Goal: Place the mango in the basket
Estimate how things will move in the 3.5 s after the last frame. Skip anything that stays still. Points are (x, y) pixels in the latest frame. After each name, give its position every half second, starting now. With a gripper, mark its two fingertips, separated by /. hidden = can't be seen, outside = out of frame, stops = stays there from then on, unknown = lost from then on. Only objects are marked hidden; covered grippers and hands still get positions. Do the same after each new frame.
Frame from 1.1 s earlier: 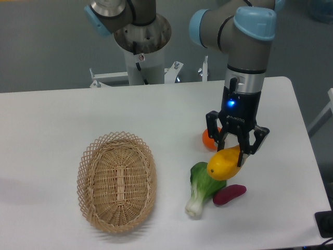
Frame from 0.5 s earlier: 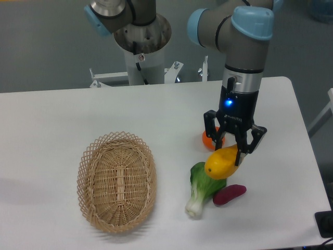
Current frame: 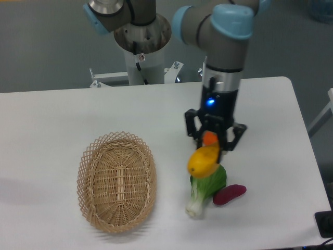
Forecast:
yellow mango: (204, 161) (153, 167) (121, 171) (118, 174) (116, 177) (112, 180) stops
gripper: (219, 159)/(204, 154) (168, 166)/(155, 161) (133, 169)/(122, 163) (125, 177)/(115, 171) (123, 179)/(114, 172) (127, 183)/(107, 166) (140, 190)/(116, 174) (190, 179)/(163, 163)

